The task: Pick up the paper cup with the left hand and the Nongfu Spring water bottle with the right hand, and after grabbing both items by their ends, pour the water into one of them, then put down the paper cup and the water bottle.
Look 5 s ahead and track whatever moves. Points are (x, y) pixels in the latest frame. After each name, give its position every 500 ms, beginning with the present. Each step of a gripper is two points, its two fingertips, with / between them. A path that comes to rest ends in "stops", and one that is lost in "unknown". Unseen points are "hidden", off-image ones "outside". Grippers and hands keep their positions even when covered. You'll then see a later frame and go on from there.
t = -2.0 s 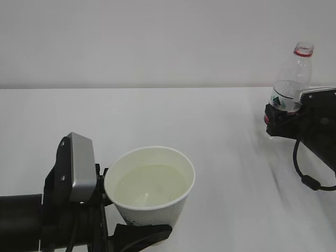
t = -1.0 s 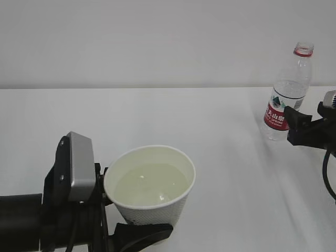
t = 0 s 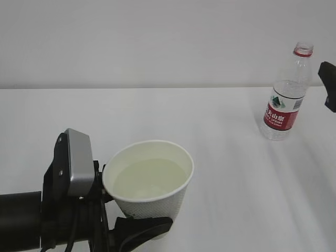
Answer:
white paper cup: (149, 184) (147, 179) (142, 169) (130, 146) (114, 133) (97, 121) (77, 107) (62, 101) (44, 95) (20, 91) (3, 88)
robot's left gripper: (159, 191)/(171, 225) (159, 190)/(171, 223) (152, 174)/(167, 203) (137, 152)/(154, 175) (121, 141)/(140, 160) (106, 131)/(126, 146) (85, 118)/(106, 129) (73, 115)/(96, 123) (57, 112)/(81, 117) (27, 107)/(52, 109) (3, 105)/(29, 105)
robot's right gripper: (326, 70)/outside outside outside outside (334, 82)/outside (328, 90)/outside stops

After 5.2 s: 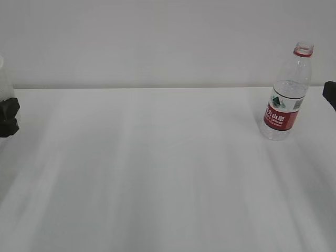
white paper cup: (0, 87) (0, 85) (6, 85) (15, 87) (25, 88) (33, 100) (34, 106) stops
robot's left gripper: outside/(22, 104) outside/(23, 97) (10, 100)/(35, 99) (20, 105)/(43, 105) (32, 101)/(54, 100) (41, 116)/(61, 115) (39, 119)/(62, 117) (35, 120)/(63, 117) (35, 119)/(64, 118) (21, 127)/(52, 125) (4, 127)/(37, 126)
robot's right gripper: (328, 91)/outside (328, 91)/outside (328, 92)/outside (322, 102)/outside (321, 102)/outside (320, 102)/outside (320, 105)/outside (321, 108)/outside (321, 108)/outside (321, 108)/outside (321, 104)/outside

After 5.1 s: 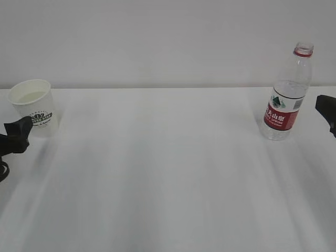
robot's left gripper: (1, 122)/(35, 122) outside/(24, 97) outside/(2, 82) outside outside outside outside outside outside stops
robot's right gripper: (321, 104)/outside (335, 91)/outside outside outside outside outside outside outside stops

